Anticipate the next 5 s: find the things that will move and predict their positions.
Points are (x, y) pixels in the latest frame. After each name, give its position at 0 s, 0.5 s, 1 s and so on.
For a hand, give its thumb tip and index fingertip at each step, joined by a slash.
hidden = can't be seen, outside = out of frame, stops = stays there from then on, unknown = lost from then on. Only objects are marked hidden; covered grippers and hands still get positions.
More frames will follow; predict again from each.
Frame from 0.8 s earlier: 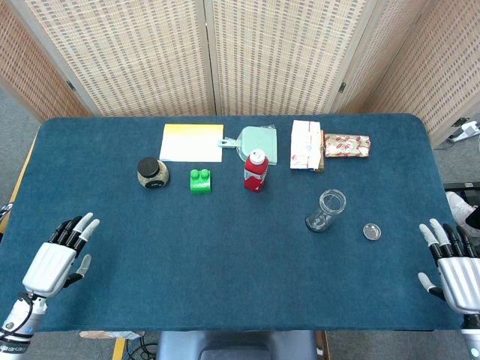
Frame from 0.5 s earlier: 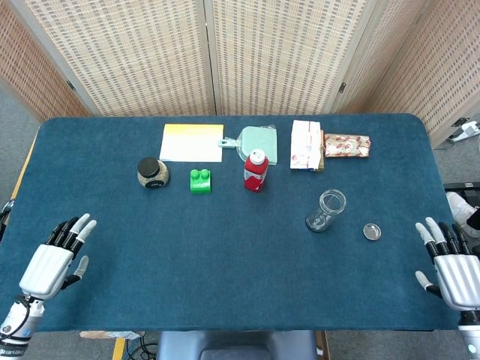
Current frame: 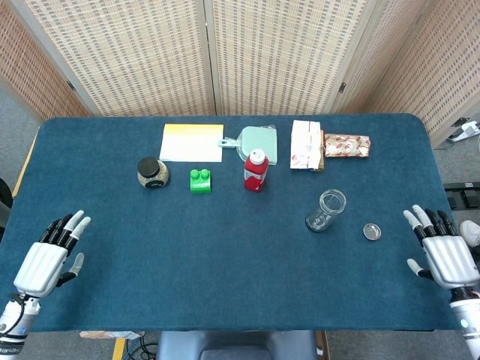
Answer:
small round metal strainer: (372, 232) (372, 232) (372, 232) (372, 232) (372, 232) (372, 232) (372, 232) (372, 232) (373, 232) (373, 227) (366, 220)
right robot hand: (409, 261)/(406, 213) (401, 239)/(399, 221) (395, 237)/(394, 223) (389, 233)/(387, 220) (380, 234)/(379, 223) (374, 235)/(372, 225) (371, 235)/(370, 227) (372, 234)/(372, 228) (374, 233)/(374, 227) (374, 228)/(375, 223) (366, 219)/(368, 215)

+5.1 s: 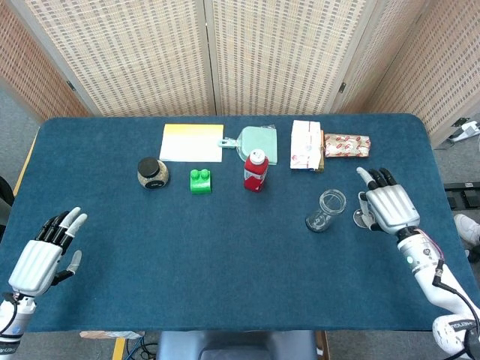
small round metal strainer: (364, 218) (344, 205) (341, 202) (340, 201) (336, 200) (336, 199) (338, 199) (332, 202) stops
left robot hand: (79, 251)/(85, 215) (75, 251)/(82, 214) (73, 251)/(79, 214) (73, 251)/(79, 214) (72, 251)/(78, 214) (71, 250)/(77, 213) (71, 250)/(77, 213) (71, 251)/(77, 214) (70, 250)/(75, 213) (73, 250)/(79, 213) (84, 250)/(93, 214)
right robot hand: (364, 218)/(365, 213) (346, 204)/(347, 199) (341, 202)/(343, 196) (341, 200)/(342, 196) (338, 199)/(339, 195) (339, 198)/(341, 194) (341, 200)/(342, 194) (342, 200)/(335, 180) (340, 203)/(331, 181) (367, 221)/(355, 193) (411, 261)/(405, 222)

